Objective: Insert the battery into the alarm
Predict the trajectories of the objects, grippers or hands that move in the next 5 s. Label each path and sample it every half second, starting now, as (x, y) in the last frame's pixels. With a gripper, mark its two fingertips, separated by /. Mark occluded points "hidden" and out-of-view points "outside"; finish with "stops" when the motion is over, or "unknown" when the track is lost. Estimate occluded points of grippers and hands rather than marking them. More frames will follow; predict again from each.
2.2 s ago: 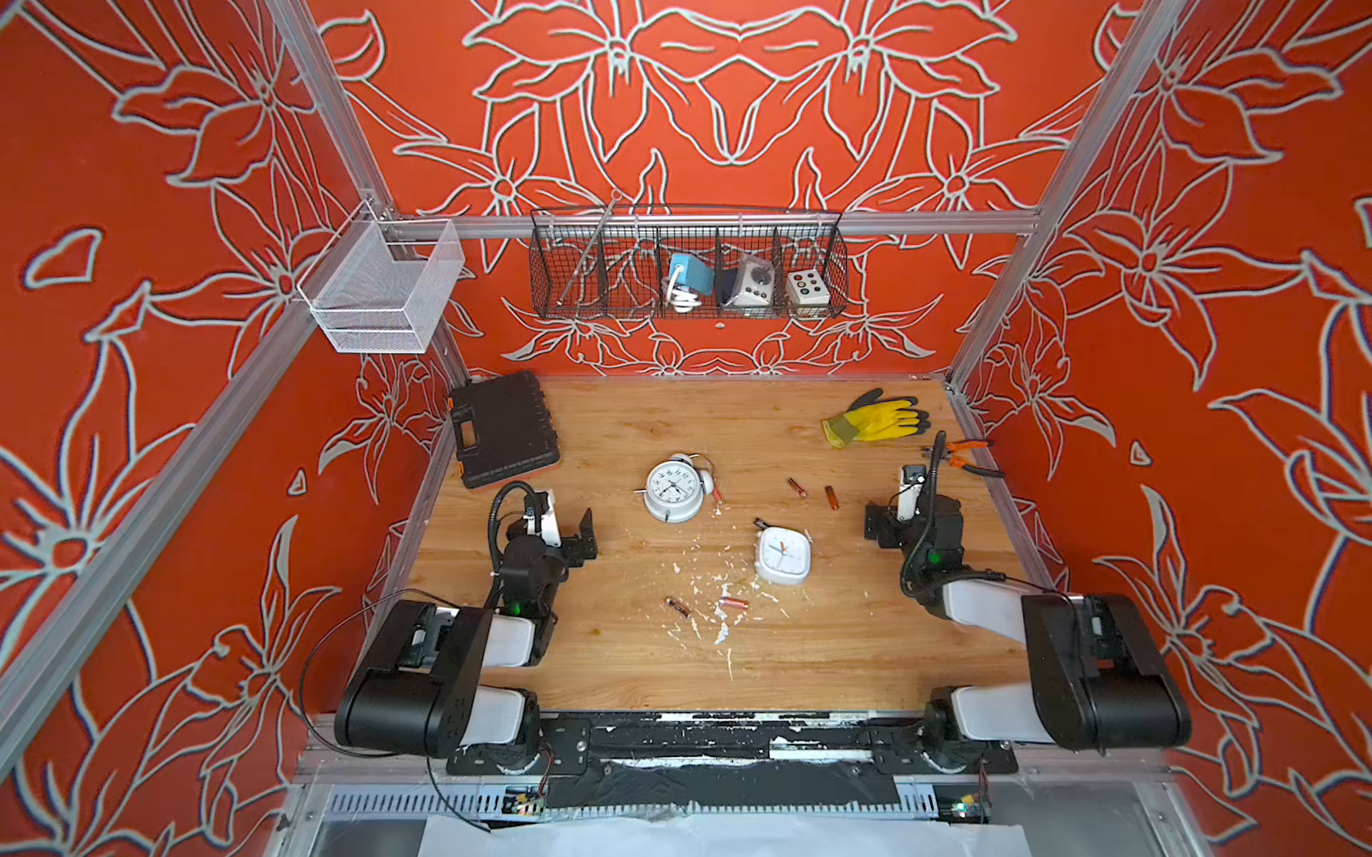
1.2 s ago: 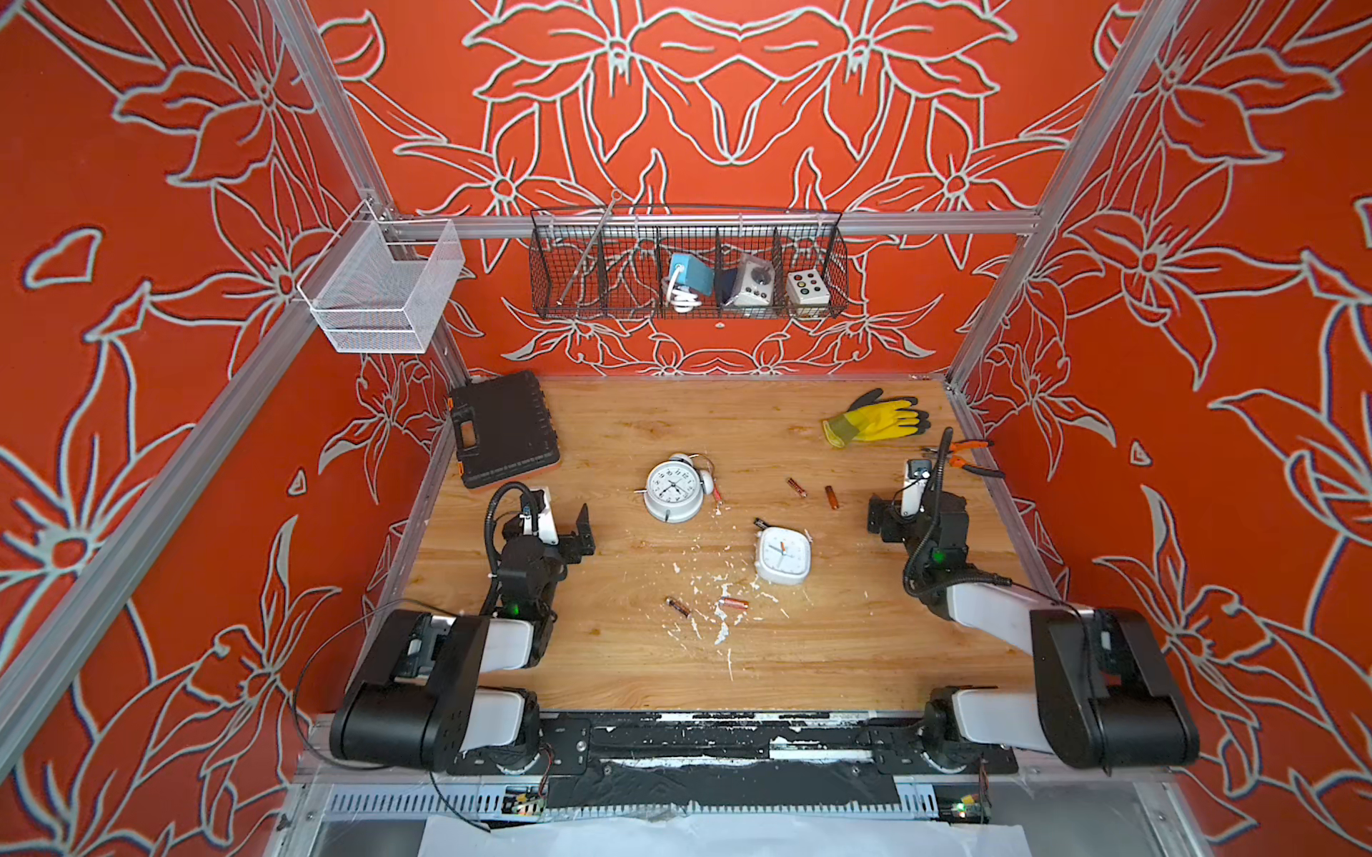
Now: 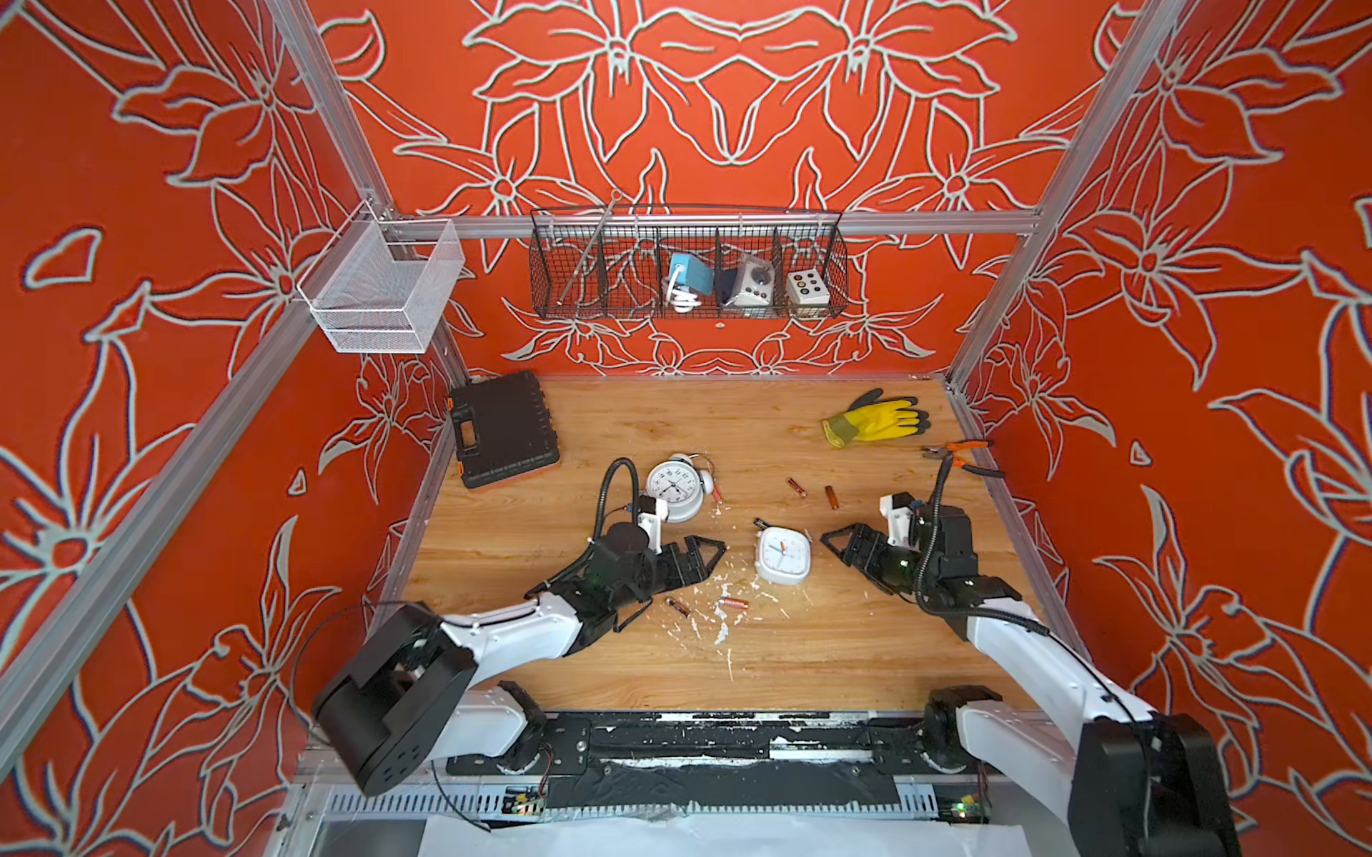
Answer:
white square alarm clock: (782, 555) (782, 555) (782, 555) (779, 554) (776, 553) (773, 540) (765, 508) (760, 489) (776, 497) stops
left gripper: (725, 544)/(712, 563) (756, 558)/(739, 570) (763, 560)/(748, 569) (771, 554)/(755, 565) (771, 554)/(757, 563) (765, 544)/(755, 553) (758, 517)/(749, 528) (748, 498)/(755, 511) (760, 495)/(764, 513) stops
right gripper: (821, 538)/(843, 559) (809, 541)/(830, 561) (800, 544)/(819, 561) (794, 541)/(813, 558) (791, 540)/(810, 557) (795, 530)/(815, 548) (804, 504)/(825, 527) (804, 489)/(821, 516) (800, 478)/(814, 511) stops

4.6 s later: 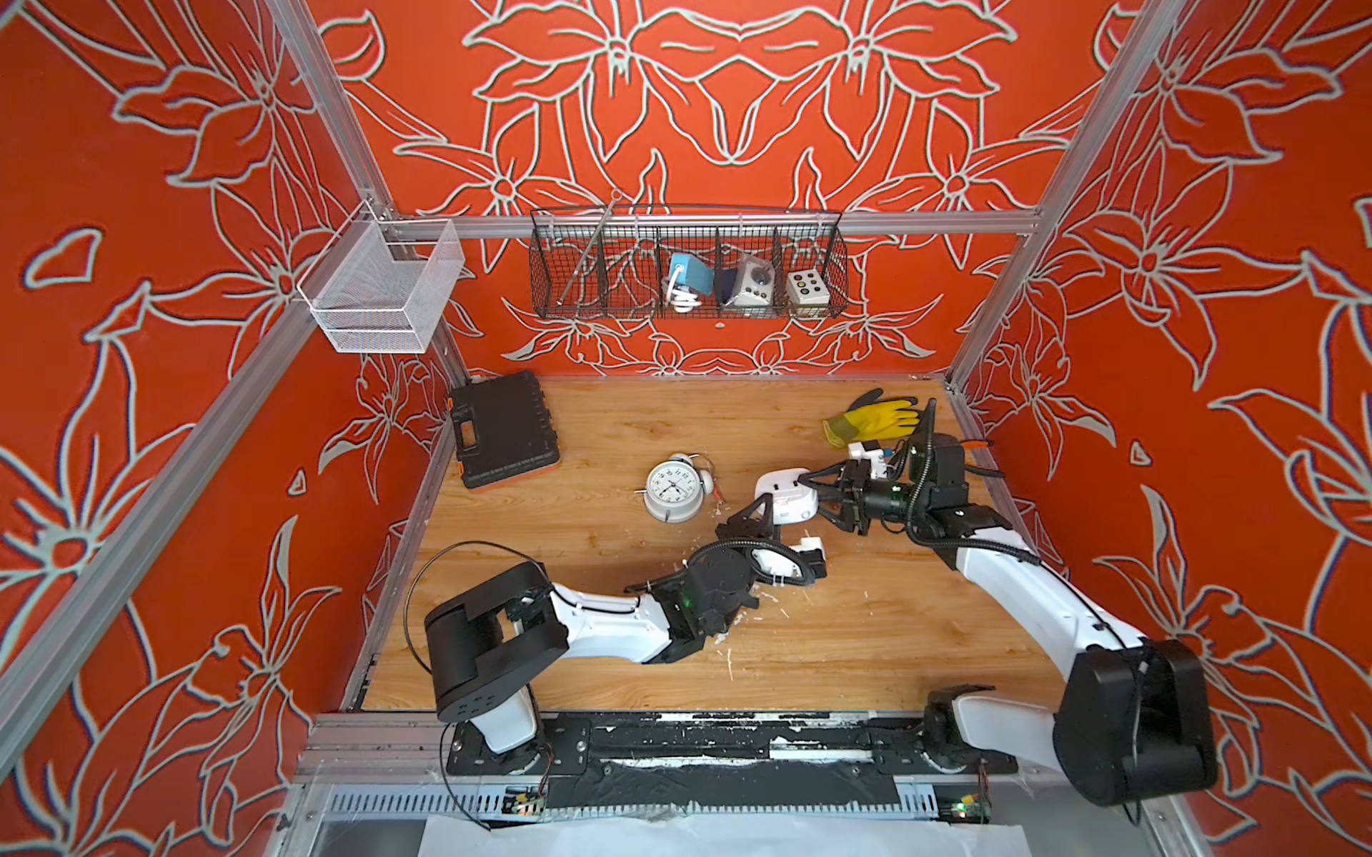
white square alarm clock: (785, 497) (787, 495) (791, 513) (795, 531) (780, 554) (767, 572) (765, 570) stops
white battery cover: (802, 493) (804, 491) (808, 509) (812, 527) (797, 551) (784, 569) (782, 566) (782, 567) stops
left gripper: (770, 495)/(770, 516) (763, 486)/(767, 521) (749, 505)/(745, 536) (735, 523)/(722, 551) (736, 525)/(724, 552) (739, 528)/(725, 553) (749, 530)/(734, 553) (770, 541)/(752, 558) (781, 556)/(759, 572) (780, 543)/(758, 564) (773, 542)/(755, 560)
right gripper: (798, 480)/(812, 503) (802, 480)/(812, 501) (803, 498)/(816, 517) (804, 516)/(819, 533) (790, 534)/(807, 556) (780, 547)/(800, 572) (787, 562)/(808, 581) (790, 594)/(806, 607) (786, 595)/(796, 602) (785, 582)/(796, 590) (784, 581)/(796, 590)

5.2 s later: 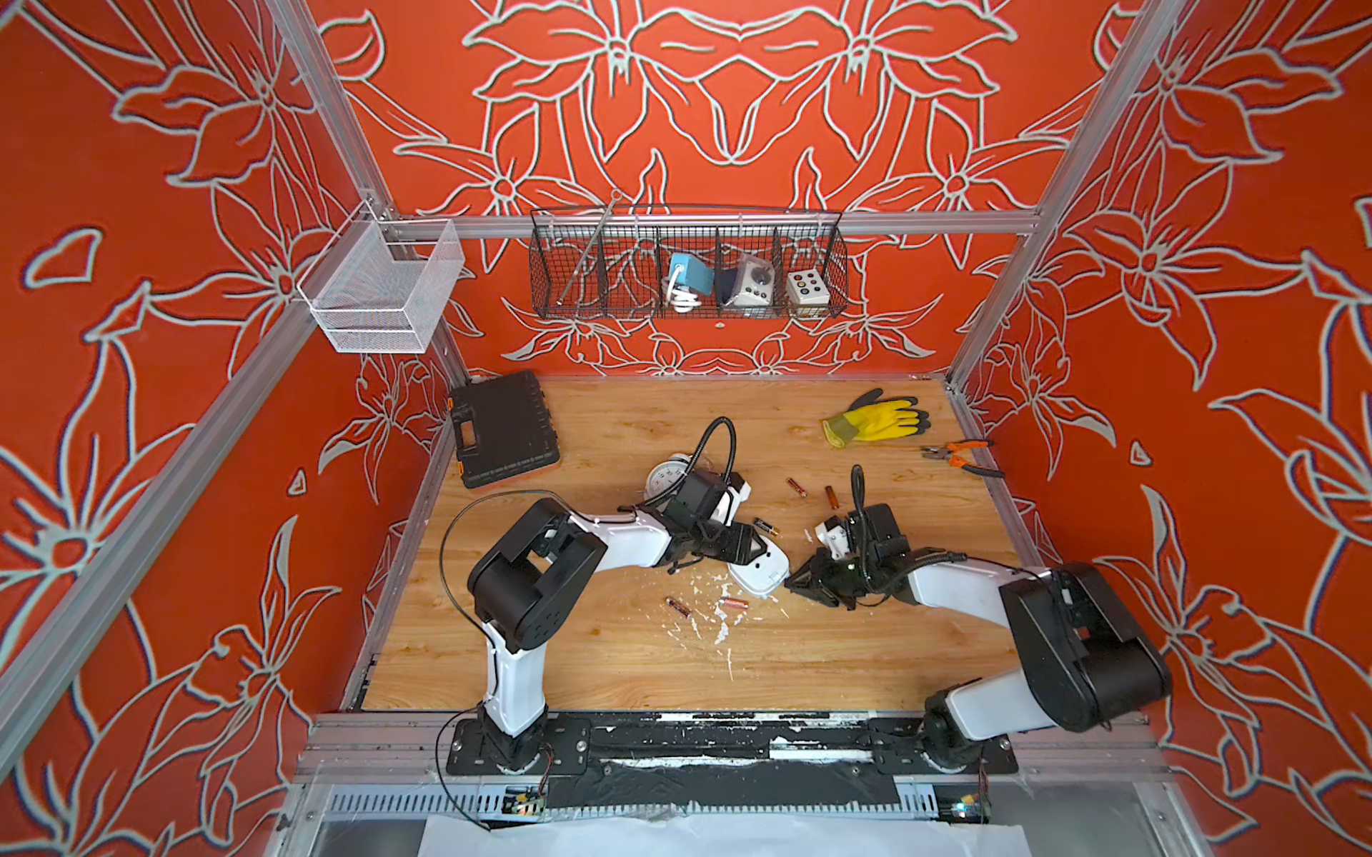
right gripper: (782, 583)/(795, 591) (788, 567)/(800, 574) (793, 551)/(804, 557) (792, 554)/(803, 560) (792, 557)/(802, 563) (790, 560)/(801, 566) (786, 561)/(798, 567) (791, 565)/(803, 571) (793, 568)/(804, 574) (789, 556)/(800, 562) (788, 554)/(798, 561)

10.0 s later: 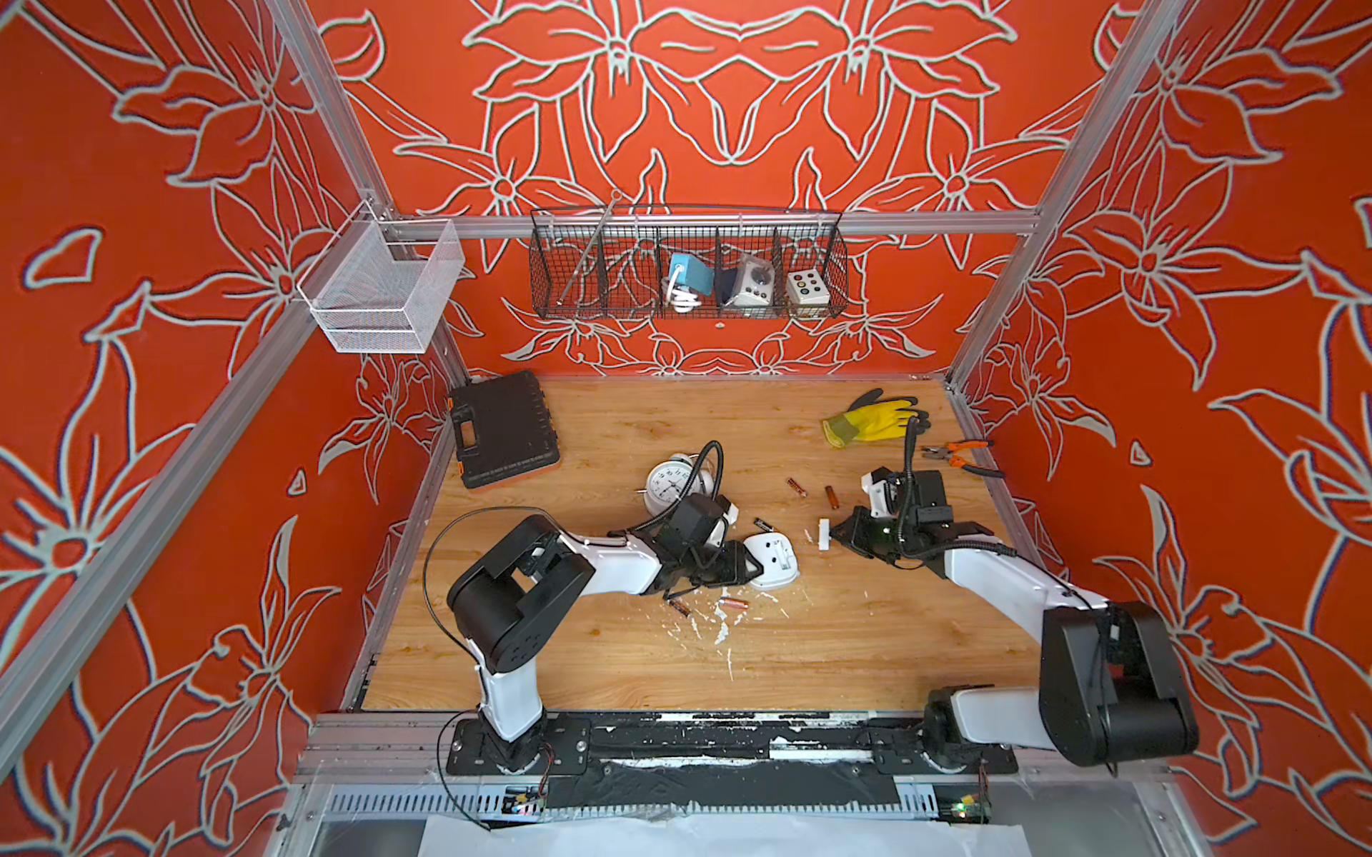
red battery: (733, 604) (733, 604) (733, 604) (733, 604) (733, 604) (733, 604) (733, 604) hidden hidden hidden (772, 546)
left gripper: (763, 570)/(752, 578) (763, 570)/(752, 578) (761, 566)/(748, 576) (742, 554)/(732, 568) (713, 543)/(705, 559) (667, 533)/(661, 548) (658, 531)/(652, 546) (656, 529)/(652, 544) (656, 529)/(652, 544) (661, 530)/(656, 545) (699, 539)/(690, 555)
right gripper: (830, 531)/(836, 538) (830, 555)/(836, 561) (825, 540)/(838, 555) (803, 552)/(814, 563) (778, 564)/(793, 575) (750, 576)/(777, 594) (727, 594)/(755, 605) (716, 611)/(744, 621) (716, 609)/(741, 618) (720, 596)/(743, 608) (752, 551)/(770, 573)

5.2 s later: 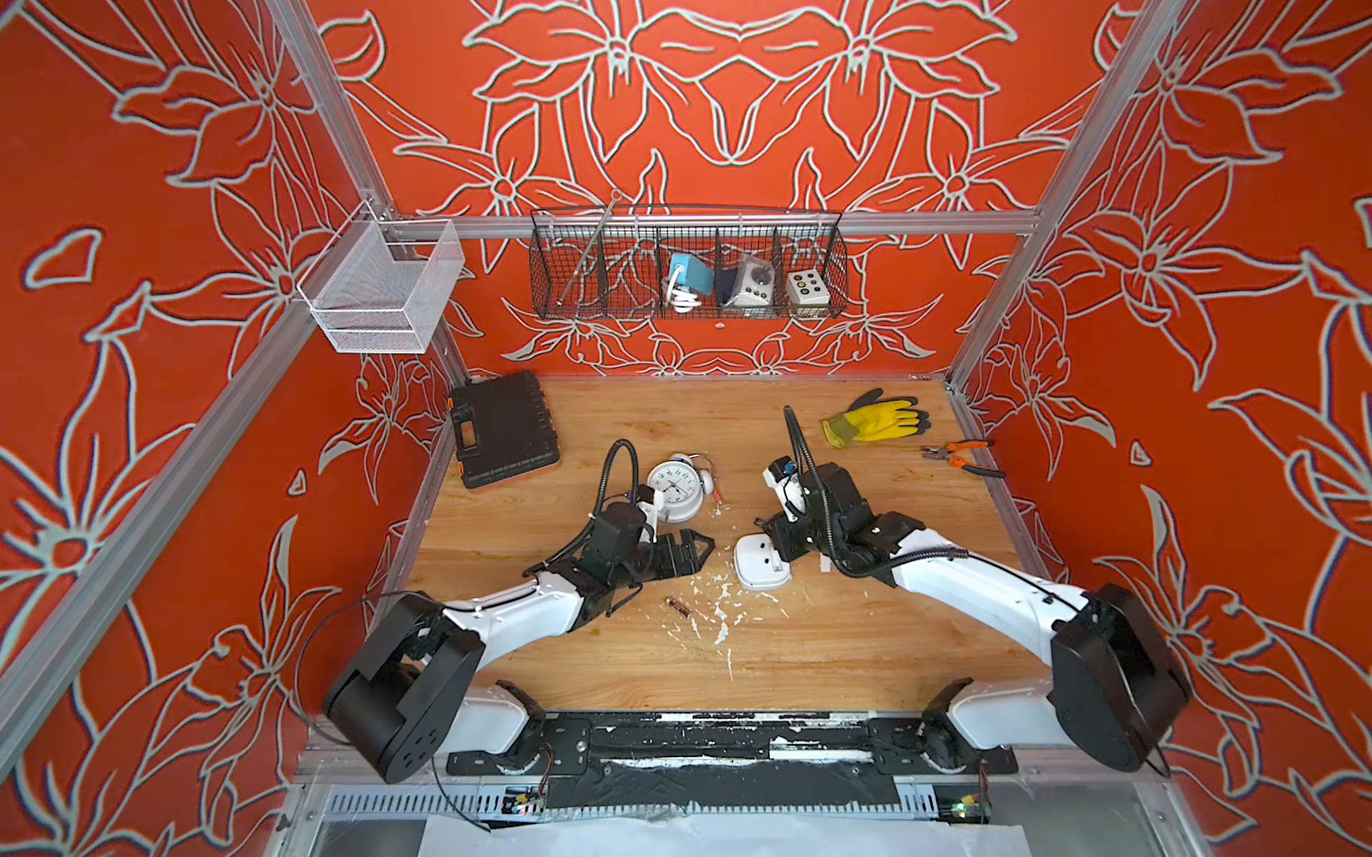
left gripper: (714, 542)/(703, 559) (743, 555)/(731, 569) (749, 557)/(736, 570) stops

